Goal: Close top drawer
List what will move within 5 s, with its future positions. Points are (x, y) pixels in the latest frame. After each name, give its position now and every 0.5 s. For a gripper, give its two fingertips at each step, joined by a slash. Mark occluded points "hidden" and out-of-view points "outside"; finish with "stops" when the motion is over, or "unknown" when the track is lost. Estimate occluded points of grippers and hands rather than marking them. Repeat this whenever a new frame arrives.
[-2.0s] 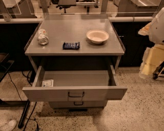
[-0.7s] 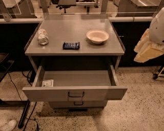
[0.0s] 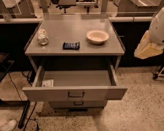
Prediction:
robot gripper with yellow fingers: (135, 52)/(135, 55) (128, 59)/(128, 62) (121, 66)/(121, 69) (115, 73)/(115, 77) (111, 81)/(111, 84) (108, 86)/(108, 88) (106, 88)/(106, 90) (103, 89)/(103, 92) (100, 91)/(100, 93) (99, 94)/(99, 96) (99, 95)/(98, 97)

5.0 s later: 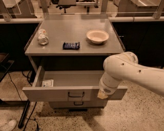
gray drawer with metal handle: (75, 83) (75, 83) (75, 83) (75, 79) (75, 78) stops
robot gripper with yellow fingers: (99, 95)/(98, 97) (99, 94)/(98, 98) (98, 91)/(98, 102) (101, 84)/(98, 109) (101, 84)/(98, 107) (99, 88)/(97, 101) (98, 93)/(97, 95) (96, 90)/(96, 93) (95, 88)/(95, 90) (94, 86)/(94, 88) (93, 85)/(93, 87)

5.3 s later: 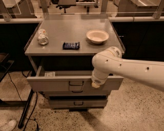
gray drawer with metal handle: (75, 78) (75, 78) (75, 76) (75, 75) (75, 73) (75, 73) (75, 73) (75, 73) (75, 73) (75, 73) (75, 71)
robot gripper with yellow fingers: (93, 84)/(93, 86) (93, 84)/(92, 86) (93, 81)/(92, 88) (94, 78)/(92, 91) (95, 74)/(91, 95) (92, 79)/(91, 86) (90, 78)/(90, 80) (88, 75)/(88, 77) (89, 75)/(88, 77) (89, 74)/(88, 80) (91, 69)/(87, 90)

